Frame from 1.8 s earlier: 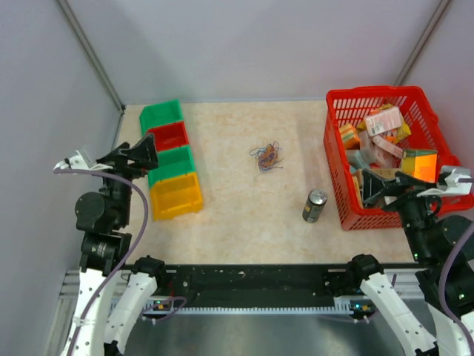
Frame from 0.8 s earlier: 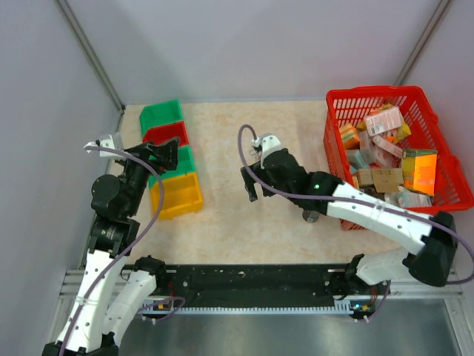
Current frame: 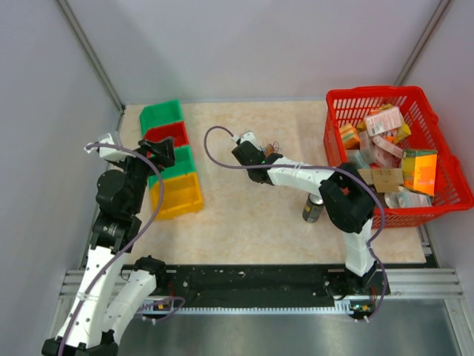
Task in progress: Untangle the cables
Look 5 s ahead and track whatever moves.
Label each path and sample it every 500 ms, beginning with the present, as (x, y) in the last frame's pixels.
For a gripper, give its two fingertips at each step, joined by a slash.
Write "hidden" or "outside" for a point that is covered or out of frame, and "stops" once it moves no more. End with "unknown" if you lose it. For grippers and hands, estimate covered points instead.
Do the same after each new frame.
dark purple cable: (267, 155) (267, 155) (259, 167) (256, 190) (254, 212) (251, 200) (248, 184) (249, 179) (239, 162) (224, 159) (218, 173)
blue cable: hidden hidden (253, 179) (254, 203) (255, 229) (254, 220) (249, 196) (252, 189) (259, 186) (254, 184) (242, 199)
orange cable: (267, 157) (267, 157) (250, 177) (248, 203) (250, 225) (249, 218) (250, 198) (253, 192) (264, 187) (259, 186) (243, 205)
yellow cable: (268, 156) (268, 156) (252, 176) (250, 202) (252, 224) (251, 217) (250, 198) (253, 191) (263, 185) (258, 184) (240, 201)
robot's left gripper: (148, 146)/(171, 137) (177, 152)/(197, 147) (193, 169)/(207, 167) (228, 185)/(238, 187) (244, 185)/(254, 192) (254, 184)/(254, 184) (255, 162)/(255, 162) (255, 162)/(255, 162) (197, 135)/(197, 135) (168, 128)/(168, 128) (197, 121)/(197, 121)
robot's right gripper: (259, 171)/(264, 168) (260, 163)/(264, 161) (255, 163)/(255, 162) (256, 179)/(256, 179) (254, 185)/(255, 185) (259, 182)/(268, 174) (255, 187)/(265, 177) (258, 182)/(258, 181) (274, 172)/(275, 172) (270, 172)/(283, 170) (254, 194)/(267, 182)

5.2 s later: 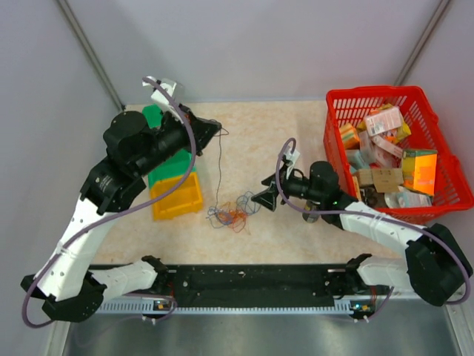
dark purple cable: (219, 184) (212, 156) (204, 146) (199, 144) (193, 145) (180, 155) (179, 157) (174, 141) (153, 144) (150, 164) (219, 188)
blue cable: (236, 210) (228, 192) (219, 192) (213, 204) (206, 218) (194, 238) (194, 232) (228, 197) (244, 181) (248, 195) (249, 199)
orange cable: (234, 218) (229, 199) (221, 197) (216, 202) (209, 210) (190, 231) (192, 234) (252, 167) (257, 168) (244, 196) (246, 199)
yellow cable: (230, 214) (226, 197) (220, 194) (215, 198) (207, 205) (190, 225) (194, 225) (242, 167) (242, 167) (229, 191) (238, 196)
robot's left gripper: (219, 124)/(219, 124) (194, 101)/(194, 101) (161, 86)/(161, 86) (169, 76)/(169, 76) (162, 80)/(162, 80) (155, 79)/(155, 79) (157, 81)/(157, 81) (94, 102)/(94, 102) (52, 108)/(52, 108) (69, 109)/(69, 109) (235, 131)/(235, 131)
robot's right gripper: (251, 198)/(261, 183) (235, 205)/(245, 195) (239, 206)/(247, 197) (220, 238)/(222, 216) (217, 197)/(223, 192) (197, 223)/(208, 207) (193, 213)/(194, 213) (269, 160)/(269, 160) (298, 164)/(298, 164) (294, 164)/(294, 164) (281, 160)/(281, 160)

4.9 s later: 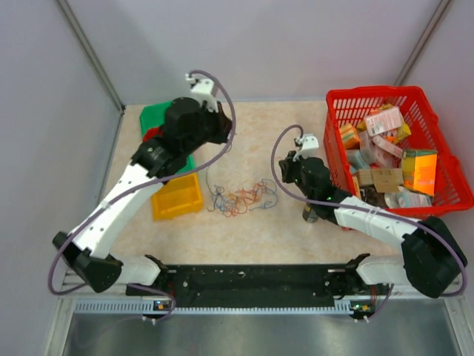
dark purple cable: (217, 184) (235, 213) (247, 221) (251, 225) (251, 226) (250, 227) (250, 227) (249, 227) (252, 217) (246, 211) (243, 212)
blue cable: (248, 198) (255, 207) (260, 211) (262, 213) (261, 214) (260, 215) (259, 215) (257, 213) (261, 199) stops
orange cable: (244, 200) (261, 193) (268, 192) (271, 194) (270, 197) (270, 200) (264, 198) (259, 194) (268, 191) (270, 195) (270, 197)
yellow cable: (235, 197) (260, 186) (264, 184) (265, 184) (265, 186) (264, 188) (259, 184) (253, 181) (242, 170) (193, 148) (183, 125)
robot's left gripper: (232, 123)/(232, 123) (257, 173)/(257, 173) (232, 158)/(250, 163) (248, 164)/(259, 172) (263, 170)/(273, 186) (273, 171)/(273, 171) (257, 167)/(257, 167) (255, 164)/(255, 164) (237, 150)/(237, 150) (173, 106)/(173, 106) (136, 67)/(136, 67)
robot's right gripper: (280, 161)/(281, 161) (270, 139)/(270, 139) (263, 140)/(263, 139) (260, 161)/(260, 160) (260, 159)/(260, 159) (258, 159)/(265, 155) (267, 188)/(283, 179) (253, 202)/(264, 193) (278, 174)/(279, 174) (285, 179)/(285, 179) (286, 180)/(286, 180)

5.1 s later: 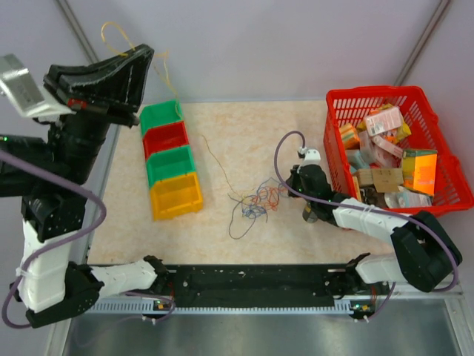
yellow cable: (185, 119) (125, 105) (104, 98) (210, 104) hidden (235, 151) (236, 163) (238, 166) (241, 167) (239, 167) (200, 153)
robot's left gripper: (146, 44)/(146, 44) (4, 26)/(4, 26) (159, 26)/(159, 26) (224, 63)/(224, 63) (237, 107)/(237, 107) (244, 122)/(244, 122) (239, 151)/(242, 152) (220, 161)/(243, 162) (234, 165)/(256, 166) (239, 169)/(239, 169) (202, 141)/(202, 141)
robot's right gripper: (287, 181)/(288, 181) (287, 181)/(288, 181) (279, 186)/(282, 185) (280, 184)/(283, 183) stops

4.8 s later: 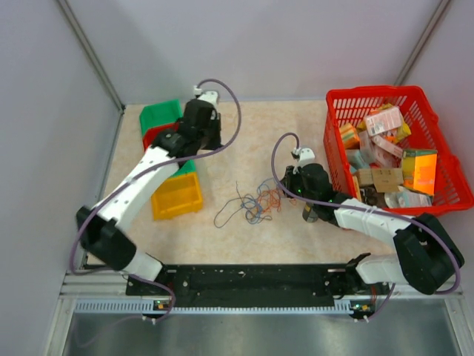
yellow cable: (208, 152) (185, 156) (177, 153) (172, 153) (163, 172) hidden hidden hidden hidden (175, 169) (172, 170)
robot's left gripper: (220, 141)/(220, 141) (175, 163)/(175, 163) (171, 170)/(171, 170) (169, 160)/(169, 160) (162, 187)/(162, 187) (168, 198)/(168, 198) (180, 192)/(180, 191) (162, 191)/(178, 178) (164, 158)/(177, 154) (144, 176)/(164, 167) (155, 178)/(165, 171)

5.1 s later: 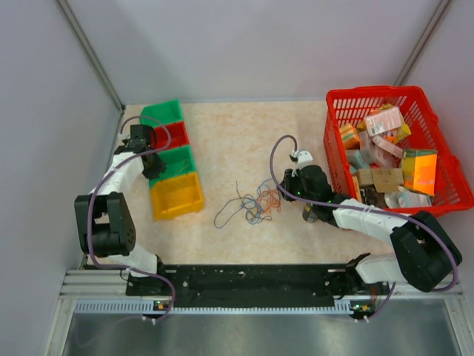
yellow cable: (172, 171) (166, 163) (161, 171) hidden hidden hidden hidden hidden hidden hidden hidden
robot's left gripper: (158, 176)/(162, 173) (146, 166)/(146, 166) (155, 196)/(155, 196) (165, 193)/(165, 193) (158, 192)/(162, 191) (160, 192)/(169, 189) (169, 212)/(180, 210) (172, 213)/(179, 212) (173, 200)/(173, 200) (178, 193)/(178, 193) (169, 182)/(184, 182)

